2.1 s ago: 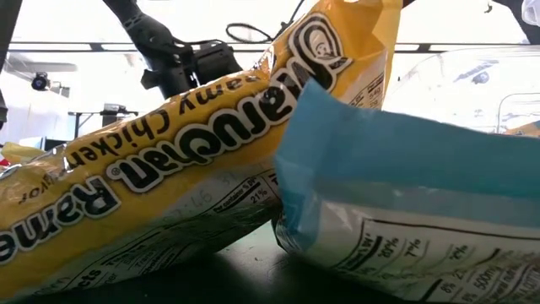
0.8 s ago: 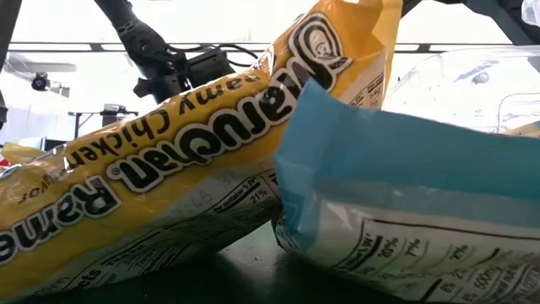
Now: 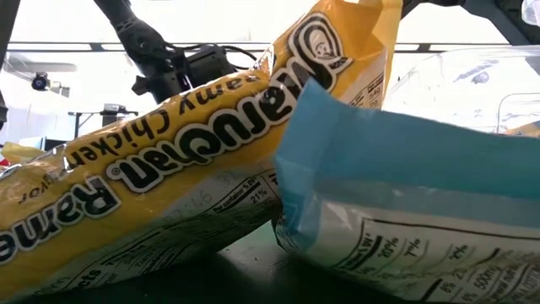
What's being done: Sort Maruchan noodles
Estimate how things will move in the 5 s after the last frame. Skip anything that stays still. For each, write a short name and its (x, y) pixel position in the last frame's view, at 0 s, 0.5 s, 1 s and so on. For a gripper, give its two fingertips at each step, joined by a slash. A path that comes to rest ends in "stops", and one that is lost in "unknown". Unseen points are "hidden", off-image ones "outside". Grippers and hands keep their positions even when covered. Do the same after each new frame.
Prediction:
robot's left gripper: (212, 199)/(226, 194) (202, 174)/(214, 169) (182, 171)/(195, 166) (182, 168)/(196, 164) (184, 167)/(197, 163) (184, 167)/(197, 163) (184, 167)/(197, 163) (184, 167)/(197, 163) (184, 168)/(198, 164) (181, 175)/(195, 171) (183, 174)/(197, 170)
robot's right gripper: (245, 181)/(252, 187) (251, 181)/(255, 185) (262, 160)/(265, 163) (289, 132)/(291, 135) (330, 94)/(332, 96) (377, 110)/(380, 110) (401, 114)/(404, 114) (414, 126)/(417, 126) (423, 127)/(425, 126) (433, 142)/(435, 141) (429, 154)/(431, 153)

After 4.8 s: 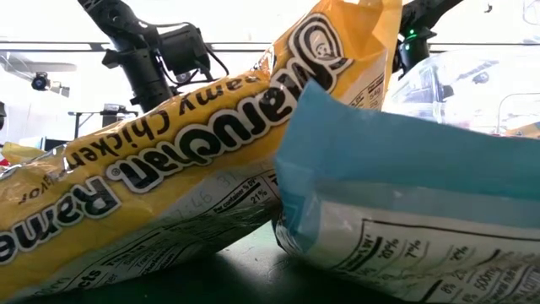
robot's left gripper: (182, 174)/(196, 170) (183, 174)/(197, 170) (183, 163)/(197, 160) (169, 143)/(182, 144) (137, 146)/(150, 147) (47, 102)/(68, 100) (19, 123)/(45, 123) (72, 185)/(97, 177) (132, 169)/(150, 158) (92, 172)/(112, 164) (113, 188)/(131, 178)
robot's right gripper: (430, 149)/(432, 148) (428, 157)/(431, 155) (410, 130)/(414, 128) (336, 99)/(339, 102) (305, 83)/(307, 87) (284, 86)/(286, 92) (280, 96)/(282, 102) (268, 71)/(270, 78) (265, 71)/(268, 78) (251, 120)/(255, 127) (238, 128)/(242, 134)

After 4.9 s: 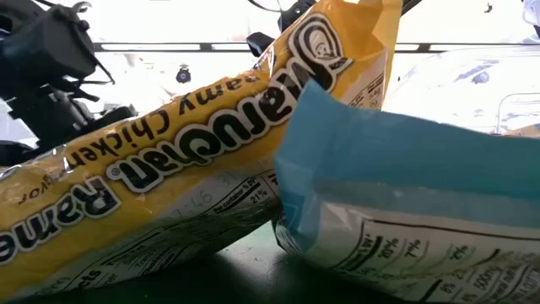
robot's left gripper: (100, 191)/(120, 181) (173, 188)/(190, 177) (203, 181)/(220, 171) (107, 205)/(127, 202) (171, 148)/(187, 137) (187, 174)/(203, 163) (208, 187)/(224, 175) (229, 186)/(243, 173) (234, 181)/(245, 169) (243, 171)/(244, 170) (246, 174)/(246, 174)
robot's right gripper: (238, 128)/(242, 134) (239, 130)/(243, 136) (260, 154)/(264, 159) (265, 160)/(269, 164) (275, 168)/(279, 171) (281, 204)/(285, 206) (285, 222)/(289, 224) (288, 222)/(291, 223) (289, 222)/(291, 222) (300, 209)/(302, 210) (299, 158)/(302, 162)

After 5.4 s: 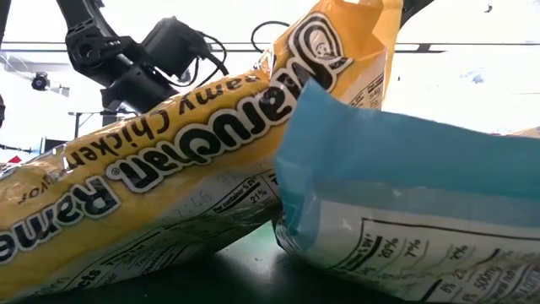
robot's left gripper: (252, 168)/(252, 168) (265, 143)/(265, 143) (296, 119)/(296, 119) (313, 125)/(313, 125) (316, 121)/(316, 121) (317, 117)/(317, 117) (312, 97)/(314, 93) (265, 111)/(273, 98) (229, 141)/(237, 133) (218, 148)/(225, 144) (217, 149)/(224, 145)
robot's right gripper: (312, 162)/(316, 168) (313, 126)/(313, 147) (314, 124)/(307, 144) (318, 129)/(306, 145) (336, 145)/(322, 159) (343, 154)/(330, 165) (334, 150)/(328, 156) (335, 131)/(331, 137) (334, 83)/(332, 91) outside/(391, 7) outside

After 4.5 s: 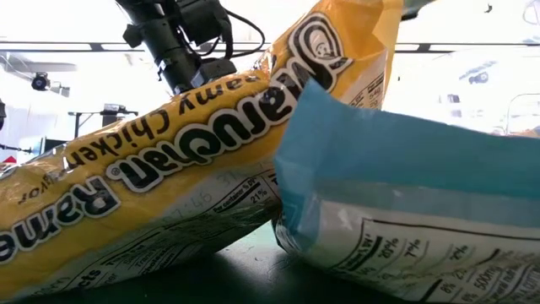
robot's right gripper: outside/(391, 7) outside outside outside outside outside outside outside outside outside outside

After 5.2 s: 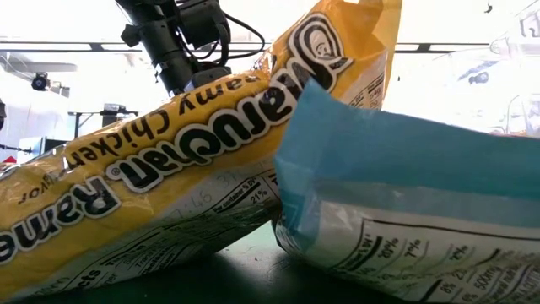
robot's left gripper: (211, 152)/(218, 149) (211, 152)/(217, 149) (211, 152)/(217, 149) (219, 148)/(227, 143) (233, 135)/(243, 129) (226, 133)/(236, 128) (189, 144)/(199, 142) (151, 153)/(160, 152) (137, 166)/(147, 165) (143, 168)/(153, 166) (155, 183)/(166, 179)
robot's right gripper: outside outside outside (435, 49)/(448, 65) (378, 73)/(386, 79) (330, 91)/(338, 93) (316, 138)/(325, 139) (315, 144)/(325, 146) (318, 143)/(328, 145) stops

